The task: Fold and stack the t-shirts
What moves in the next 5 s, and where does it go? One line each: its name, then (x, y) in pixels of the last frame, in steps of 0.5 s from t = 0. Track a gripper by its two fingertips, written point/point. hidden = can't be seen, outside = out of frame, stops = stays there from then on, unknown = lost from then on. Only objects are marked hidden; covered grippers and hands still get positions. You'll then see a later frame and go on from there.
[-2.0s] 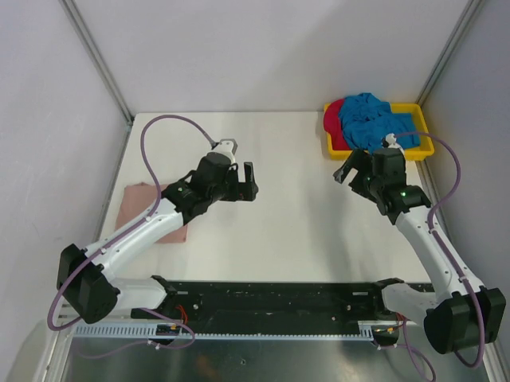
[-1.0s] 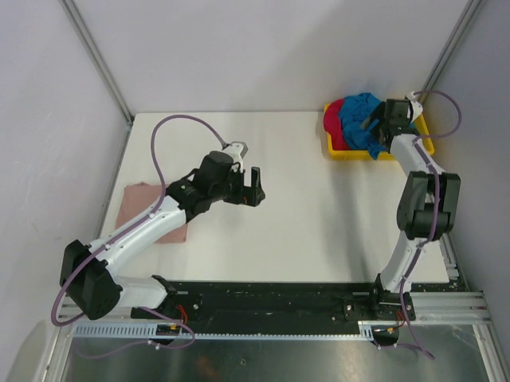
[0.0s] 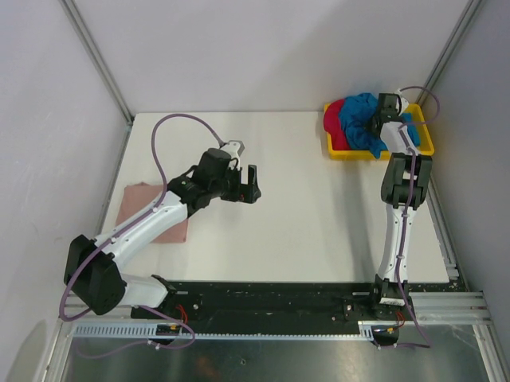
blue t-shirt: (374, 125) (373, 122) (383, 109) (347, 157) (309, 206) (311, 204) (312, 203) (310, 203) (308, 202) (296, 190) (265, 165)
robot's left gripper: (235, 190)/(259, 193) (233, 189)/(258, 192) (226, 186)/(251, 188) (220, 185)/(246, 186) (229, 197)/(253, 199) (268, 227)/(286, 233) (288, 244)/(299, 248) (288, 237)/(298, 240) (281, 235)/(281, 235) (234, 194)/(234, 194) (200, 131)/(200, 131)
robot's right gripper: (370, 130)/(371, 132) (385, 111)/(385, 111) (399, 76)/(399, 76) (363, 100)/(363, 100) (295, 177)/(318, 180) (335, 194)/(352, 201) (332, 206)/(347, 213) (326, 222)/(340, 227) (325, 228)/(325, 228) (327, 166)/(327, 166) (326, 117)/(326, 117)

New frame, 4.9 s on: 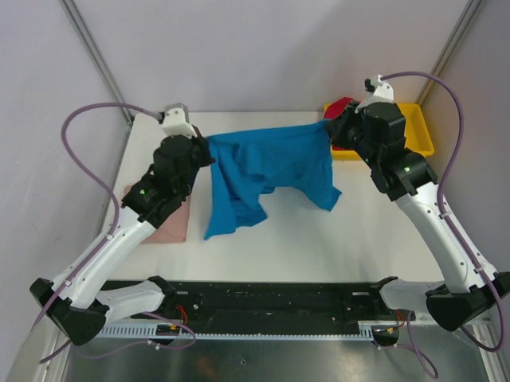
blue t-shirt: (267, 167) (254, 153) (273, 139) (285, 157) (293, 174) (293, 174) (293, 174) (288, 176) stops
robot's left gripper: (206, 138)/(206, 138) (191, 120)/(191, 120) (201, 109)/(201, 109) (246, 212)/(253, 212) (230, 212)/(239, 210) (229, 205)/(237, 203) (234, 204)/(234, 204) (197, 185)/(197, 185) (200, 206)/(200, 206) (206, 209)/(206, 209) (204, 211)/(204, 211)
robot's right gripper: (328, 124)/(328, 124) (309, 98)/(309, 98) (354, 86)/(354, 86) (357, 189)/(357, 189) (359, 187)/(359, 187) (357, 188)/(357, 188) (357, 189)/(357, 189) (345, 195)/(349, 196) (348, 205)/(363, 213) (349, 219)/(359, 225) (353, 218)/(353, 218)

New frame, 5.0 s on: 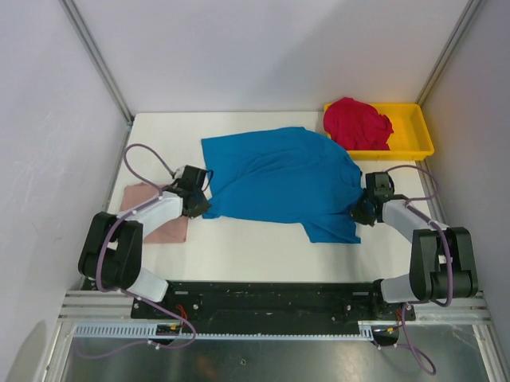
blue t-shirt: (285, 177) (284, 178) (274, 179) (266, 185) (264, 179) (264, 155) (263, 72) (270, 142) (266, 172) (265, 178) (265, 173)
folded pink t-shirt: (152, 213) (152, 213) (145, 217) (138, 222) stops
robot's left gripper: (203, 211)/(203, 211) (193, 204)/(193, 204) (180, 209)/(180, 209) (170, 220)/(170, 220) (161, 200)/(161, 200) (164, 120)/(164, 120) (124, 43)/(124, 43) (173, 198)/(173, 198) (179, 227)/(179, 227) (180, 228)/(180, 228) (182, 201)/(182, 201)
robot's right gripper: (353, 218)/(353, 218) (339, 214)/(339, 214) (327, 211)/(327, 211) (328, 222)/(328, 222) (349, 201)/(349, 201) (338, 117)/(338, 117) (383, 36)/(383, 36) (352, 182)/(352, 182) (353, 218)/(353, 218) (357, 214)/(357, 214) (353, 186)/(353, 186)

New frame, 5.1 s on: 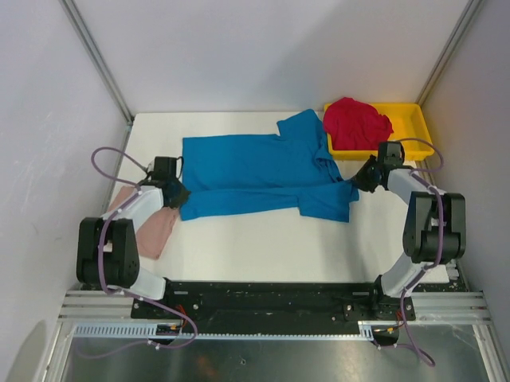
blue t-shirt: (265, 172) (265, 172) (265, 172) (265, 172) (265, 173) (266, 180) (266, 188) (266, 192) stops
robot's left gripper: (185, 200)/(185, 200) (187, 203)/(187, 203) (187, 201)/(187, 201) (186, 200)/(186, 200) (187, 202)/(187, 202) (187, 220)/(187, 220) (181, 241)/(181, 241) (180, 248)/(180, 248) (174, 244)/(182, 236) (175, 252)/(181, 244) (174, 256)/(178, 248)
robot's right gripper: (351, 181)/(353, 184) (351, 191)/(359, 197) (343, 220)/(349, 224) (345, 220)/(351, 223) (347, 221)/(347, 221) (353, 228)/(353, 228) (358, 247)/(358, 247) (365, 254)/(365, 254) (366, 247)/(366, 247) stops

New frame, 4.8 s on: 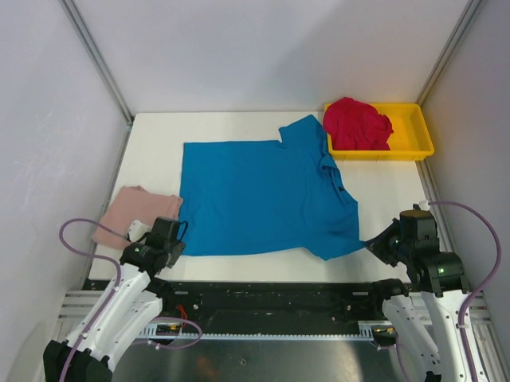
blue t-shirt: (267, 195) (267, 195) (267, 195) (267, 194) (268, 190) (267, 182) stops
robot's left gripper: (175, 255)/(179, 247) (175, 255)/(179, 249) (176, 254)/(178, 250) (173, 250)/(173, 250) (179, 214)/(179, 214) (184, 203)/(184, 203) (177, 200)/(177, 200) (178, 202)/(178, 202) (175, 204)/(178, 202) (169, 205)/(175, 200) (164, 202)/(169, 198)
robot's right gripper: (366, 244)/(366, 244) (366, 244)/(366, 244) (365, 243)/(365, 243) (364, 241)/(364, 241) (352, 212)/(352, 212) (335, 175)/(335, 175) (347, 173)/(347, 173) (351, 176)/(351, 176) (344, 174)/(345, 176) (336, 174)/(341, 178) (332, 177)/(337, 180)

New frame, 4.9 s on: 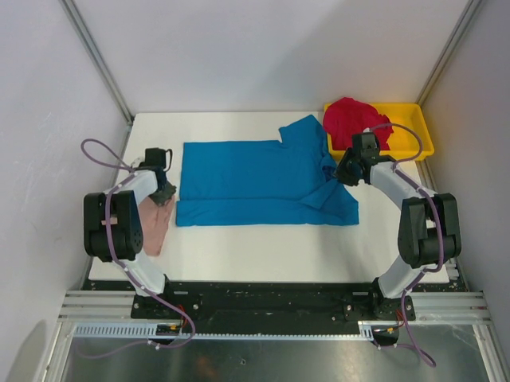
robot's left gripper: (163, 202)/(168, 198) (172, 194)/(182, 186) (195, 203)/(195, 203) (195, 212)/(195, 212) (195, 211)/(195, 211) (195, 211)/(195, 211) (193, 209)/(194, 208) (192, 213)/(193, 211) (191, 218)/(193, 217) (190, 219)/(192, 218) (188, 221)/(189, 220)
robot's right gripper: (333, 177)/(338, 180) (327, 184)/(333, 187) (327, 201)/(327, 201) (323, 206)/(323, 206) (315, 196)/(315, 196) (303, 184)/(304, 185) (301, 168)/(306, 171) (347, 201)/(351, 204) (357, 223)/(361, 227) (355, 219)/(360, 224) (353, 217)/(358, 222)

